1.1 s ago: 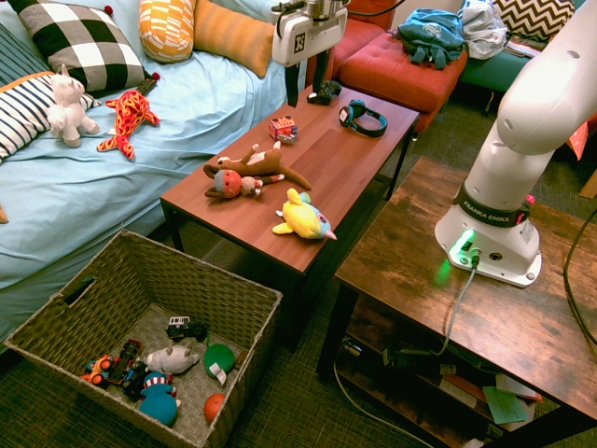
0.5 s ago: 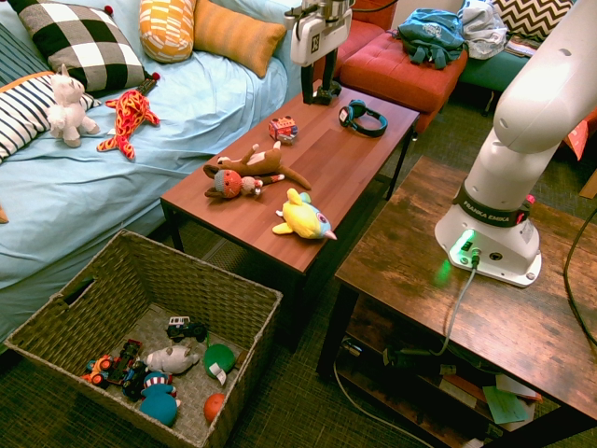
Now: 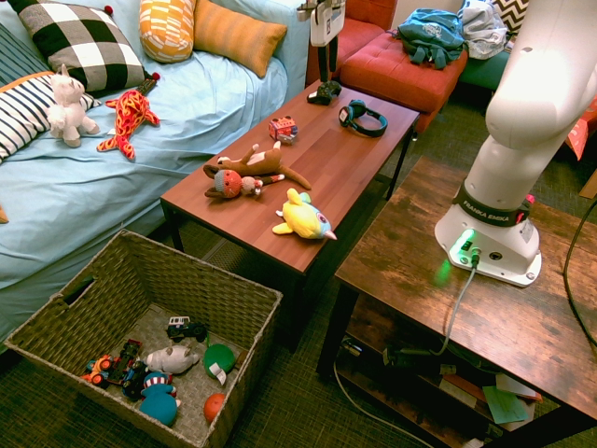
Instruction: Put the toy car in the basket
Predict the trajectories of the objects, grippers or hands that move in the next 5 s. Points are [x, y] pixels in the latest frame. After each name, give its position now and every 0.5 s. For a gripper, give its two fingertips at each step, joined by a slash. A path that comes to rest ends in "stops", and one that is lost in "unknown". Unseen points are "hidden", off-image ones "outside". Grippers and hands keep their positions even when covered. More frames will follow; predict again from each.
red-orange toy truck: [283, 130] [283, 130] [283, 130] [283, 130] [282, 129] [277, 121] [256, 94] [216, 102] [164, 185] [164, 267] [175, 321]
robot gripper: [325, 84]/[332, 71] [305, 94]/[310, 84] [291, 120]/[294, 109] [288, 129]/[290, 117] [285, 133]/[286, 121] [279, 127]/[279, 116] [258, 100]/[259, 88] [218, 109]/[220, 95] [166, 196]/[168, 175] [148, 259]/[150, 232] [120, 236]/[127, 204]

